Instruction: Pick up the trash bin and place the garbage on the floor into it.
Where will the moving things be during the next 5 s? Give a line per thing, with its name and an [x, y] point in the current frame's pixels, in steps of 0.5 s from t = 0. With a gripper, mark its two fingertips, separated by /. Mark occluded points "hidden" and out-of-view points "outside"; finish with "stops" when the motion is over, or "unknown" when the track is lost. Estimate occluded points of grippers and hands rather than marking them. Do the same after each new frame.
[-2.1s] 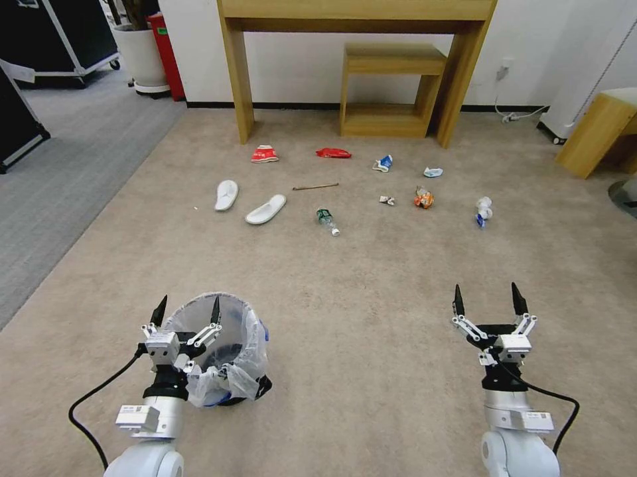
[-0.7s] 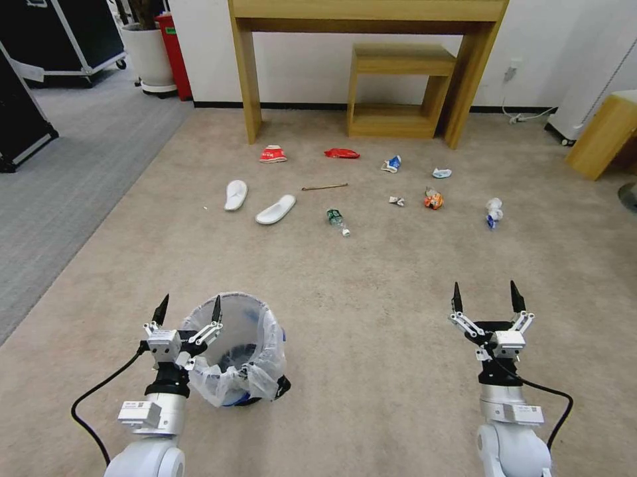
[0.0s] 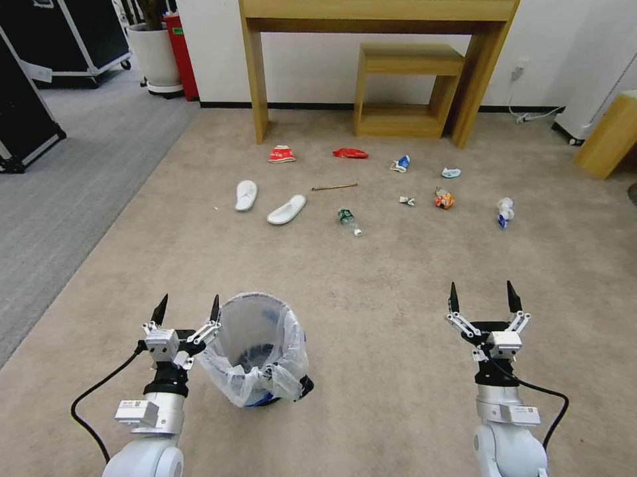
trash bin with plastic liner: [253, 350] [253, 350] [253, 353] [251, 358] [249, 368] [248, 372] stops
robot's left gripper: [169, 299]/[218, 298] [170, 301]/[219, 301] [171, 301]/[219, 300] [172, 301]/[221, 300] [175, 301]/[223, 301] [174, 301]/[222, 300] [168, 305]/[216, 303] [165, 311]/[213, 308] [177, 337]/[223, 331] [188, 337]/[231, 333] [199, 341]/[241, 339]
robot's right gripper: [510, 285]/[455, 286] [509, 287]/[454, 288] [506, 285]/[451, 287] [504, 286]/[449, 289] [504, 286]/[449, 289] [504, 285]/[449, 288] [504, 286]/[449, 289] [511, 286]/[455, 289] [519, 287]/[462, 291] [516, 293]/[460, 296] [516, 296]/[459, 299]

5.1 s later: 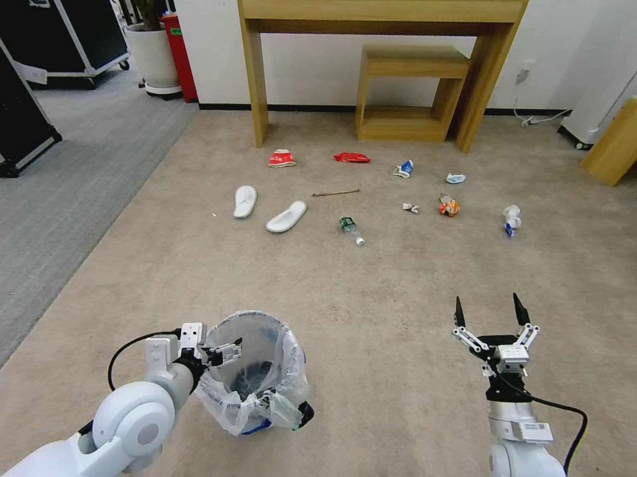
robot's left gripper: [200, 342]/[241, 341] [200, 339]/[240, 338] [198, 352]/[237, 353] [197, 345]/[236, 346] [199, 354]/[221, 356] [205, 359]/[205, 359] [197, 366]/[197, 366] [192, 351]/[192, 351] [200, 349]/[200, 349] [207, 356]/[207, 356] [210, 343]/[210, 343]
robot's right gripper: [517, 297]/[459, 300] [518, 299]/[460, 301] [516, 300]/[459, 302] [521, 300]/[463, 302] [525, 297]/[467, 299] [528, 295]/[469, 295] [528, 296]/[468, 296] [526, 296]/[466, 296] [527, 296]/[467, 296] [528, 296]/[467, 296] [534, 298]/[472, 297]

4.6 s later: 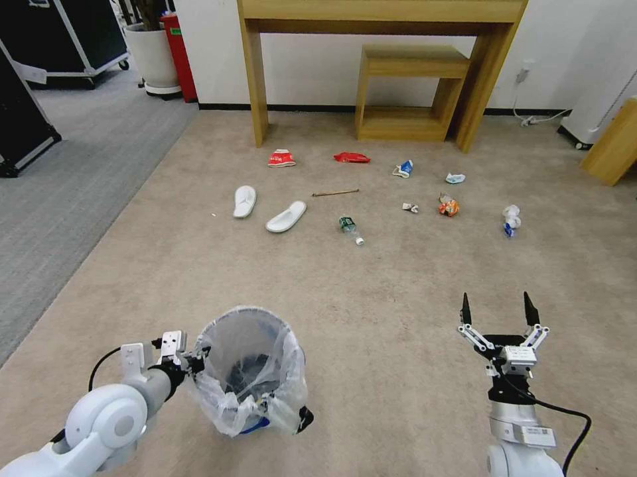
trash bin with plastic liner: [249, 371] [250, 361] [250, 355] [245, 354] [236, 358] [229, 362] [228, 364] [228, 364] [227, 368] [227, 372] [229, 374]
robot's left gripper: [208, 352]/[209, 352] [208, 344]/[208, 344] [207, 340]/[207, 340] [201, 338]/[201, 338] [190, 344]/[190, 344] [183, 351]/[183, 351] [182, 353]/[182, 353] [181, 354]/[181, 354] [181, 355]/[181, 355] [179, 359]/[179, 359] [180, 361]/[180, 361]
robot's right gripper: [528, 296]/[467, 296] [537, 297]/[474, 297] [538, 301]/[476, 299] [525, 300]/[465, 298] [506, 301]/[450, 302] [496, 300]/[441, 302] stops

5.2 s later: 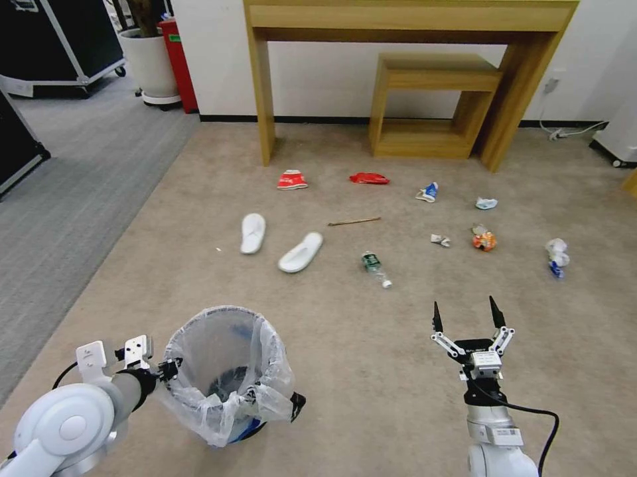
trash bin with plastic liner: [229, 376] [228, 381] [226, 378] [227, 380] [228, 383] [230, 385] [231, 387] [231, 389] stops
robot's left gripper: [180, 362]/[180, 362] [181, 366]/[181, 366] [178, 363]/[178, 363] [179, 366]/[179, 366] [181, 369]/[181, 369] [183, 370]/[183, 370] [183, 371]/[183, 371] [184, 373]/[184, 373] stops

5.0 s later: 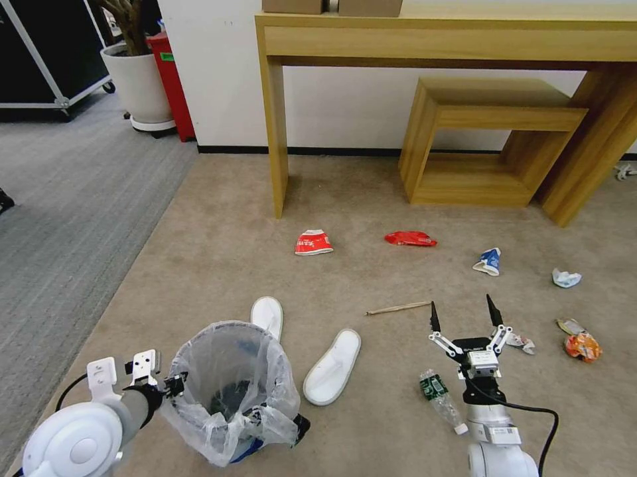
robot's right gripper: [489, 299]/[434, 305] [489, 299]/[433, 306] [489, 302]/[433, 308] [486, 297]/[431, 304] [490, 299]/[434, 306] [491, 301]/[435, 308] [490, 300]/[434, 307] [506, 300]/[448, 302] [497, 300]/[441, 304] [496, 299]/[439, 303] [509, 296]/[452, 297]

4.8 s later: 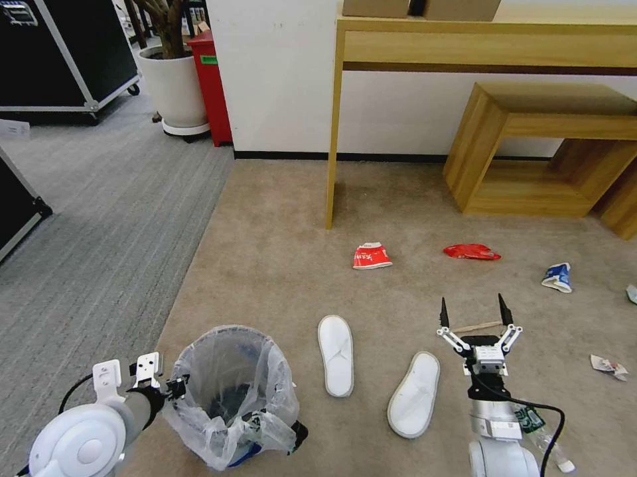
trash bin with plastic liner: [232, 397] [237, 401] [238, 405] [236, 410] [235, 415] [237, 395] [241, 394] [241, 396] [242, 398] [240, 401] [238, 404]
robot's left gripper: [187, 378]/[187, 378] [191, 381]/[191, 381] [195, 383]/[195, 383] [191, 388]/[191, 388] [190, 394]/[190, 394] [190, 380]/[190, 380] [193, 374]/[193, 374] [193, 379]/[193, 379] stops
robot's right gripper: [499, 299]/[443, 302] [522, 294]/[463, 296] [544, 290]/[483, 295] [581, 337]/[522, 326] [549, 376]/[501, 355] [485, 395]/[445, 376] [453, 405]/[417, 384] [452, 404]/[417, 383] [441, 411]/[407, 390] [435, 411]/[401, 390] [432, 410]/[399, 390]

